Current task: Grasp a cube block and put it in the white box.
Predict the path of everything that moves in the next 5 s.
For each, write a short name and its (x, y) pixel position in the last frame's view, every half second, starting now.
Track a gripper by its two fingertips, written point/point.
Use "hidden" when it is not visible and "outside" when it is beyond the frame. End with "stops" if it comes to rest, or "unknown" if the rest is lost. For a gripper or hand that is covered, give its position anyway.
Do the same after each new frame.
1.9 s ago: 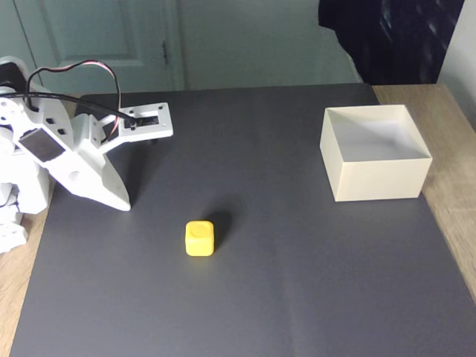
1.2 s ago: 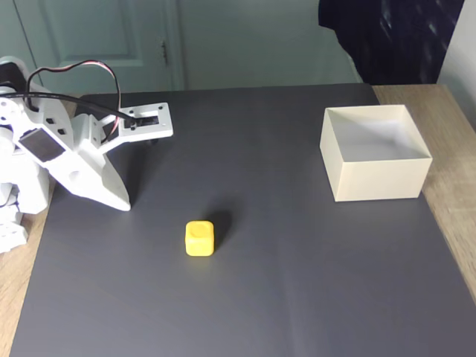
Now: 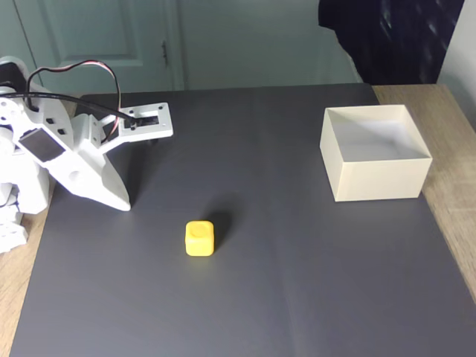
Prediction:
gripper: (132, 193)/(134, 194) (132, 193)/(134, 194) (132, 193)/(134, 194) (132, 193)/(134, 194) (132, 193)/(134, 194) (132, 194)/(132, 194) (141, 183)/(141, 183) (166, 171)/(166, 171) (203, 181)/(204, 182) (209, 221)/(211, 236) (207, 235)/(210, 264)

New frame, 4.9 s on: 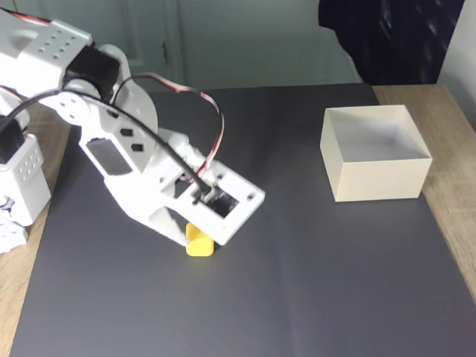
yellow cube: (199, 239) (199, 239) (201, 237) (202, 237) (205, 235) (208, 234) (209, 234) (220, 207) (246, 127) (332, 33) (358, 73)
gripper: (210, 233)/(214, 259) (200, 247)/(202, 277) (207, 245)/(212, 274) (208, 242)/(213, 263) (206, 241)/(211, 260) (217, 239)/(222, 258) (217, 241)/(221, 255) (225, 219)/(231, 232) (256, 123)/(266, 129) (340, 26)/(353, 27) (398, 74)/(413, 77)

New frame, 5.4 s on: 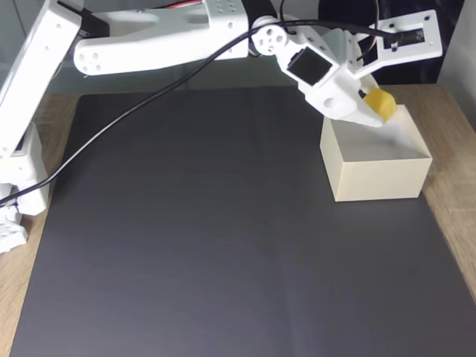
yellow cube: (379, 105) (385, 128) (389, 147) (386, 148) (382, 150) stops
gripper: (395, 102)/(410, 106) (399, 102)/(416, 106) (400, 109)/(418, 114) (355, 81)/(355, 81) (282, 65)/(282, 65) (217, 109)/(217, 109) (193, 135)/(193, 135) (181, 148)/(181, 148) (168, 174)/(168, 175) (142, 196)/(142, 197) (133, 197)/(133, 197)

